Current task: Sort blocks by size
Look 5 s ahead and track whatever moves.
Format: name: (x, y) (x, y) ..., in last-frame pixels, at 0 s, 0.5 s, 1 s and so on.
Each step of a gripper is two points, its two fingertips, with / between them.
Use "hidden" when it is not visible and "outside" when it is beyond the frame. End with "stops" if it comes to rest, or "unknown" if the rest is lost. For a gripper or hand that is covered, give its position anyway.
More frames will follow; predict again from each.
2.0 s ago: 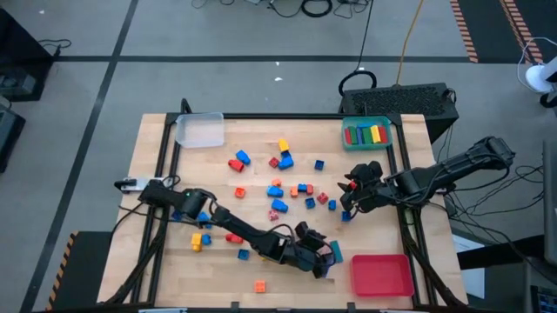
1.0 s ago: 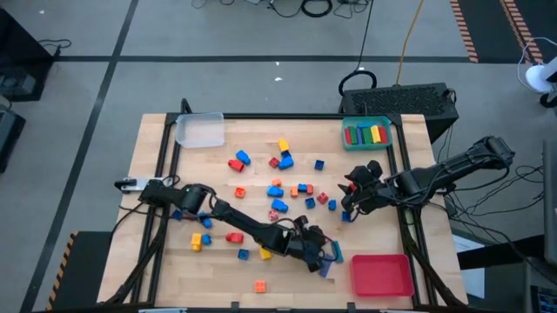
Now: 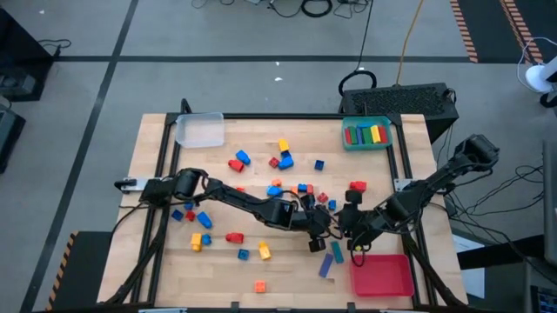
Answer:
pink rectangular block: hidden hidden hidden (345, 199) (364, 150) (357, 132) (348, 134) stops
robot's left gripper: (329, 220)/(330, 223) (332, 222)/(332, 225) (331, 218)/(332, 227) (317, 207)/(320, 219) (323, 216)/(326, 229) (326, 230)/(327, 244) (327, 230)/(328, 244) (325, 230)/(327, 244) (322, 229)/(326, 241) (321, 232)/(327, 244) (323, 241)/(329, 252)
robot's right gripper: (334, 227)/(334, 217) (331, 228)/(331, 219) (332, 225)/(332, 223) (343, 197)/(344, 196) (369, 155)/(371, 155) (358, 138)/(360, 138) (358, 139)/(360, 139) (354, 134)/(361, 133) (345, 140)/(351, 138) (327, 163)/(332, 159) (326, 178)/(330, 173)

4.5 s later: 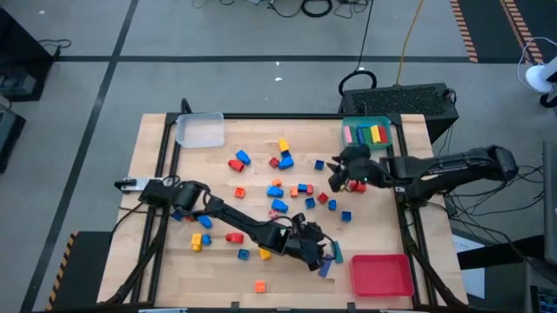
teal rectangular block: (336, 251) (336, 251) (336, 251) (336, 251) (336, 250) (338, 246) (338, 246) (339, 246) (343, 245) (342, 245) (335, 227)
robot's left gripper: (321, 232)/(327, 244) (323, 241)/(329, 252) (330, 250)/(330, 263) (338, 242)/(332, 254) (339, 241)/(331, 250) (340, 235)/(332, 245) (345, 238)/(336, 247) (345, 238)/(337, 247) (341, 238)/(334, 247) (337, 239)/(334, 244) (331, 222)/(328, 227)
robot's right gripper: (327, 163)/(332, 159) (326, 178)/(330, 173) (326, 183)/(330, 177) (331, 190)/(333, 184) (337, 187)/(339, 180) (337, 185)/(339, 178) (337, 185)/(339, 178) (336, 184)/(338, 177) (336, 184)/(338, 177) (336, 183)/(338, 177) (344, 185)/(347, 179)

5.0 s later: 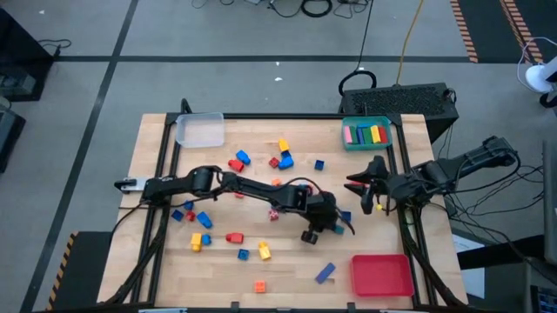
teal rectangular block: (335, 227) (337, 231) (336, 222) (338, 220) (339, 219) (347, 186) (356, 145) (358, 135) stops
robot's left gripper: (331, 222)/(328, 227) (333, 225)/(331, 231) (333, 217)/(331, 223) (337, 218)/(335, 224) (337, 215)/(335, 223) (326, 207)/(321, 224) (309, 212)/(303, 229) (299, 212)/(297, 229) (306, 222)/(304, 239) (309, 225)/(307, 243) (318, 229)/(317, 247)
robot's right gripper: (344, 185)/(347, 179) (349, 204)/(351, 198) (340, 223)/(341, 217) (340, 228)/(340, 222) (339, 224)/(339, 223) (334, 200)/(335, 199) (346, 155)/(348, 154) (356, 134)/(358, 134) (357, 134)/(359, 134) (356, 134)/(360, 134) (348, 133)/(356, 132)

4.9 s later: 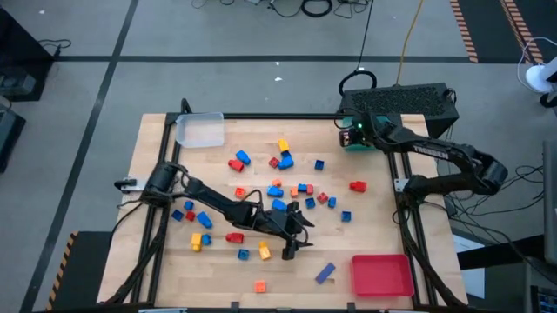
purple rectangular block: (325, 273) (325, 273) (325, 273) (325, 273) (325, 273) (325, 270) (323, 265) (322, 244) (327, 219) (333, 200) hidden
robot's left gripper: (315, 227)/(314, 245) (327, 248)/(326, 267) (324, 251)/(329, 270) (320, 256)/(326, 275) (324, 266)/(330, 284) (320, 261)/(326, 275) (323, 263)/(325, 270) (321, 240)/(323, 247) (321, 212)/(323, 219) (326, 199)/(327, 206) (327, 194)/(328, 200)
robot's right gripper: (350, 132)/(358, 131) (339, 148)/(346, 144) (339, 160)/(346, 156) (335, 174)/(341, 170) (335, 183)/(341, 178) (336, 185)/(342, 180) (337, 185)/(343, 180) (341, 204)/(344, 196) (334, 217)/(333, 206) (329, 208)/(329, 194) (330, 202)/(330, 197)

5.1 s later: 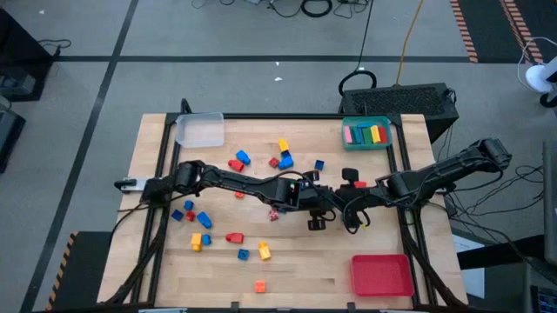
purple rectangular block: hidden (335, 169) (350, 138) stops
robot's left gripper: (327, 193)/(328, 201) (309, 171)/(313, 188) (276, 162)/(281, 178) (267, 154)/(269, 168) (264, 148)/(267, 162) (274, 161)/(274, 175) (276, 167)/(275, 182) (275, 166)/(275, 182) (280, 171)/(279, 186) stops
robot's right gripper: (330, 202)/(330, 197) (336, 172)/(338, 168) (350, 139)/(354, 137) (361, 137)/(366, 135) (361, 134)/(369, 132) (349, 160)/(354, 153) (339, 180)/(343, 172) (358, 182)/(361, 173) (361, 189)/(365, 177) (362, 190)/(366, 178) (358, 194)/(361, 186)

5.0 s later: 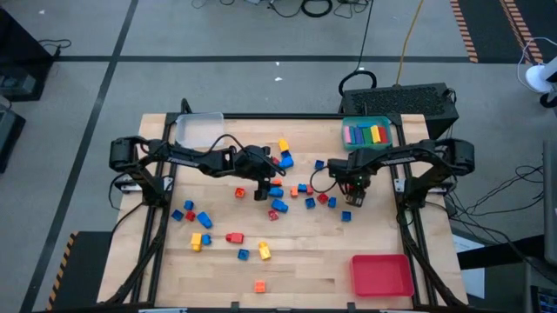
red rounded brick: (352, 185) (332, 186) (312, 187) (303, 189) (301, 190) (300, 186) (301, 179) (301, 214) (301, 263) (301, 278) (301, 278)
small orange brick: (293, 191) (293, 191) (293, 191) (293, 191) (293, 191) (293, 191) (293, 191) (293, 184) (292, 180) stops
robot's left gripper: (282, 170)/(281, 185) (289, 169)/(287, 184) (296, 177)/(290, 190) (301, 183)/(294, 195) (304, 185)/(298, 194) (301, 183)/(297, 189) (291, 166)/(289, 172) (269, 158)/(269, 158) (268, 170)/(267, 178) (274, 181)/(272, 193) (265, 199)/(264, 211)
robot's right gripper: (358, 194)/(361, 186) (331, 188)/(332, 182) (310, 191)/(311, 185) (301, 195)/(301, 189) (300, 195)/(299, 189) (298, 195)/(298, 188) (298, 184)/(298, 175) (309, 182)/(311, 173) (307, 196)/(309, 186) (313, 236)/(311, 224) (301, 255)/(303, 242)

